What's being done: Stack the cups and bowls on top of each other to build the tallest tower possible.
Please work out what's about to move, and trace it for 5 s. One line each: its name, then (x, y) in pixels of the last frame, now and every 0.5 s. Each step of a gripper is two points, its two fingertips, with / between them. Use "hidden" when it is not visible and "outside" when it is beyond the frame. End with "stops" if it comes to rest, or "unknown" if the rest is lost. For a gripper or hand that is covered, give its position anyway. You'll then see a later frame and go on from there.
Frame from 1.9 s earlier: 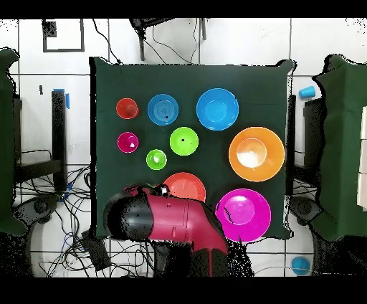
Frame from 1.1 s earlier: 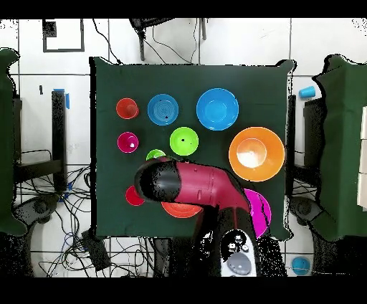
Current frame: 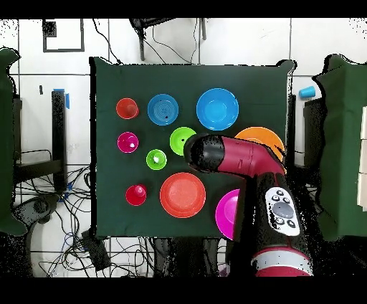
gripper: (202, 148)/(214, 148) (204, 139)/(215, 139) (202, 129)/(213, 129) (200, 120)/(212, 120) (195, 115)/(207, 114) (196, 116)/(207, 115) (201, 117)/(212, 117) (203, 118)/(214, 117) (202, 117)/(213, 116) (201, 117)/(212, 116) (199, 116)/(210, 115)

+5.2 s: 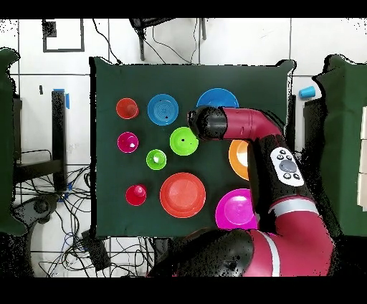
large blue bowl: (217, 109) (216, 109) (212, 110) (209, 111) (208, 111) (212, 109) (218, 105) (221, 104) (219, 106) (212, 113) (201, 120)
gripper: (197, 116)/(208, 115) (192, 117)/(203, 115) (190, 119)/(200, 118) (190, 117)/(200, 115) (189, 118)/(199, 116) (192, 116)/(197, 115) (201, 107)/(202, 107) (202, 108)/(202, 108) (201, 109)/(201, 109) (192, 119)/(192, 119) (179, 128)/(179, 128)

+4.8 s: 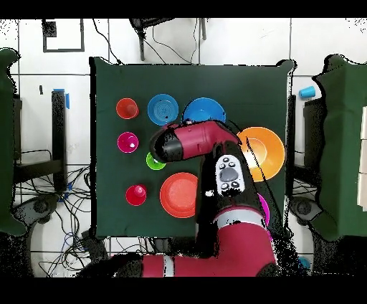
large blue bowl: (205, 119) (197, 122) (195, 127) (195, 133) (193, 136) (188, 137) stops
gripper: (184, 125)/(184, 125) (175, 131)/(175, 131) (174, 135)/(174, 135) (176, 139)/(176, 139) (175, 143)/(175, 143) (169, 145)/(169, 145) stops

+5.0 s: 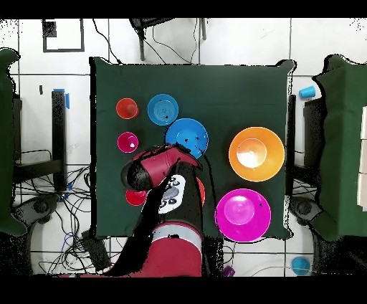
large blue bowl: (187, 139) (187, 139) (186, 141) (181, 145) (178, 148) (179, 149) (185, 150) (185, 146) (183, 142) stops
gripper: (168, 147)/(168, 147) (168, 147)/(168, 147) (167, 146)/(167, 146) (159, 150)/(159, 150) (157, 156)/(157, 156) (161, 158)/(161, 158) (167, 157)/(167, 157) (168, 156)/(168, 156) (167, 150)/(167, 150) (166, 149)/(166, 149) (168, 147)/(168, 147)

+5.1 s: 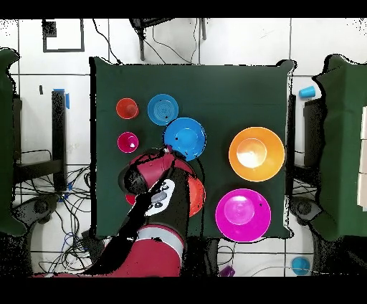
gripper: (168, 147)/(168, 147) (164, 149)/(170, 146) (162, 150)/(171, 146) (160, 149)/(170, 145) (160, 148)/(170, 144) (157, 148)/(167, 144) (151, 153)/(162, 150) (148, 165)/(159, 162) (145, 170)/(156, 167) (143, 174)/(153, 171) (143, 178)/(153, 176)

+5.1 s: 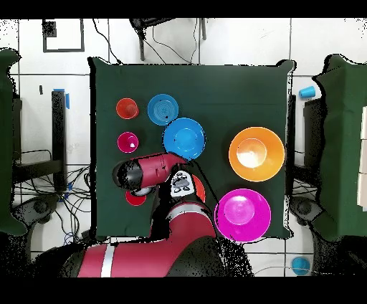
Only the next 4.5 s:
small green cup: hidden hidden hidden hidden hidden (156, 152) (160, 145) (162, 144) (169, 144) hidden
gripper: (143, 180)/(153, 177) (143, 179)/(153, 177) (147, 175)/(149, 175) (148, 175)/(149, 175) (148, 170)/(148, 170) (151, 159)/(151, 159) (152, 154)/(152, 154) (156, 154)/(156, 154) (162, 155)/(162, 155) (174, 153)/(174, 153)

